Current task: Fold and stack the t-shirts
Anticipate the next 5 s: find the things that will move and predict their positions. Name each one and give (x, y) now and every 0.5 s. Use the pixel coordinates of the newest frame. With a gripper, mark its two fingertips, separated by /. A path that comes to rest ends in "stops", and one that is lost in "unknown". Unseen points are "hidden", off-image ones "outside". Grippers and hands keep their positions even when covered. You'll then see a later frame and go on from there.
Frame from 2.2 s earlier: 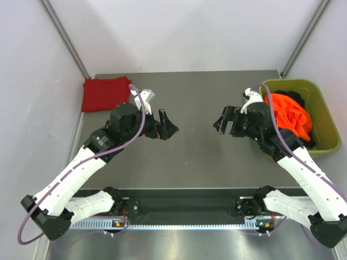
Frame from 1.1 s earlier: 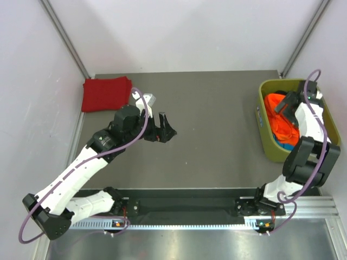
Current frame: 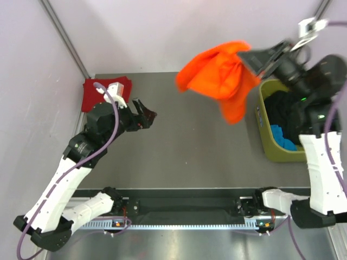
orange t-shirt: (220, 77) (190, 126) (189, 129) (188, 128) (183, 124) (174, 132) (166, 138) (166, 139) (165, 139) (174, 134) (193, 125)
robot's left gripper: (139, 116)/(156, 113) (144, 148)/(159, 144) (141, 149)/(154, 141) (151, 140)/(153, 139) (139, 111)/(139, 111) (120, 91)/(120, 91) (122, 104)/(122, 104) (118, 110)/(118, 110) (120, 115)/(120, 115) (117, 108)/(117, 108) (110, 100)/(110, 100)
robot's right gripper: (238, 50)/(238, 50) (218, 141)/(225, 143) (208, 150)/(218, 150) (201, 166)/(212, 164) (214, 165)/(215, 165) (245, 121)/(245, 121) (209, 156)/(215, 155) (176, 171)/(180, 166) (178, 170)/(181, 166) (195, 145)/(195, 145) (264, 105)/(264, 105)

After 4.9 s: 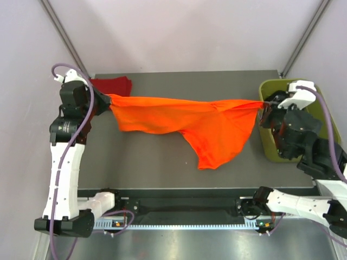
orange t-shirt: (194, 123) (191, 141) (184, 143) (183, 143) (183, 143) (183, 143) (186, 135) (196, 97) (202, 116) (191, 99) (209, 68)
robot's left gripper: (109, 98)/(109, 98) (128, 126)/(128, 126) (131, 132)/(139, 126) (135, 139)/(143, 133) (138, 135)/(144, 130) (139, 135)/(142, 133) (136, 113)/(136, 113) (104, 63)/(104, 63) (117, 75)/(117, 75) (132, 43)/(132, 43) (126, 68)/(126, 68)
robot's right gripper: (266, 102)/(266, 102) (248, 122)/(248, 122) (237, 128)/(237, 128) (233, 129)/(233, 129) (232, 129)/(232, 129) (231, 129)/(231, 129) (239, 108)/(239, 108) (278, 64)/(278, 64) (281, 65)/(281, 65) (247, 35)/(247, 35) (277, 43)/(277, 43)

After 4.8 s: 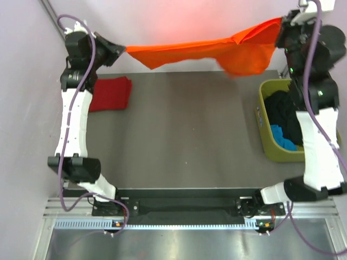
orange t-shirt: (220, 51) (188, 104) (190, 123) (190, 122) (189, 120) (189, 118) stops
robot's left gripper: (124, 48)/(124, 48) (134, 128)/(134, 128) (129, 144)/(129, 144) (129, 147)/(129, 147) (131, 135)/(131, 135) (133, 131)/(133, 131) (132, 131)/(133, 130) (127, 129)/(133, 124) (127, 142)/(133, 137) (128, 148)/(135, 142) (130, 143)/(131, 143)
robot's right gripper: (282, 17)/(282, 17) (250, 134)/(250, 134) (245, 152)/(245, 152) (246, 146)/(246, 146) (243, 128)/(243, 128) (240, 117)/(240, 117) (239, 113)/(239, 113) (235, 111)/(235, 111) (232, 111)/(238, 110) (233, 138)/(241, 139) (235, 151)/(243, 153)

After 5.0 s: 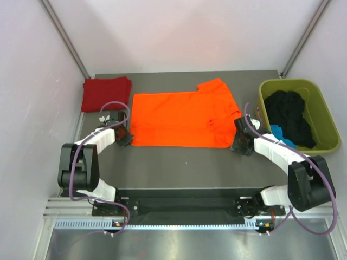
orange t-shirt: (187, 116) (185, 117) (181, 119) (178, 120) (178, 120) stops
robot's left gripper: (130, 143)/(131, 142) (128, 143)/(128, 143) (121, 142)/(121, 142) (119, 142)/(119, 142) (119, 140)/(119, 140) (119, 141)/(119, 141) (117, 141)/(117, 141) (115, 144)/(119, 141) (161, 117)/(168, 115) (187, 128)/(194, 128) (194, 131)/(200, 131)
robot's right gripper: (235, 150)/(243, 153) (235, 149)/(243, 152) (232, 147)/(238, 148) (225, 153)/(230, 154) (224, 153)/(229, 153) (225, 152)/(229, 152) (231, 153)/(231, 153) (230, 150)/(236, 151) (221, 130)/(227, 130) (220, 128)/(224, 127) (218, 128)/(222, 127)

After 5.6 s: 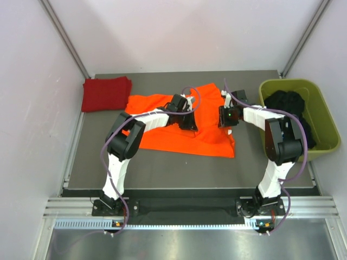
robot's left gripper: (198, 130)/(198, 130) (198, 130)/(198, 130) (195, 125)/(195, 125) (193, 121)/(193, 121) (181, 121)/(187, 120) (144, 132)/(151, 129) (137, 136)/(144, 132) (130, 134)/(136, 130) (130, 110)/(137, 105) (131, 96)/(138, 93) (131, 97)/(139, 95)
robot's right gripper: (219, 126)/(224, 126) (221, 125)/(221, 125) (221, 117)/(221, 117) (219, 115)/(219, 115) (225, 114)/(232, 114) (230, 148)/(237, 148) (230, 148)/(232, 148) (237, 151)/(237, 151) (230, 124)/(237, 124) (214, 90)/(225, 90) (216, 90)/(225, 91)

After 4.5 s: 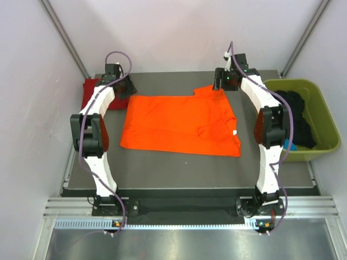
orange t-shirt: (182, 122) (182, 122) (182, 122) (182, 122) (183, 120) (183, 121) (183, 121) (183, 121) (183, 121) (183, 123) (182, 130)
robot's left gripper: (130, 96)/(138, 92) (131, 97)/(139, 95) (133, 97)/(137, 96) (137, 96)/(137, 96) (134, 95)/(134, 95) (130, 88)/(135, 87) (131, 95)/(134, 95) (133, 96)/(133, 96) (132, 94)/(132, 94) (129, 98)/(129, 98) (126, 106)/(126, 106)
robot's right gripper: (214, 90)/(225, 90) (216, 89)/(225, 90) (213, 86)/(219, 88) (216, 86)/(216, 86) (219, 77)/(219, 77) (219, 85)/(219, 85) (220, 85)/(220, 85) (220, 83)/(220, 83) (224, 87)/(224, 87) (228, 93)/(228, 93) (233, 113)/(233, 113)

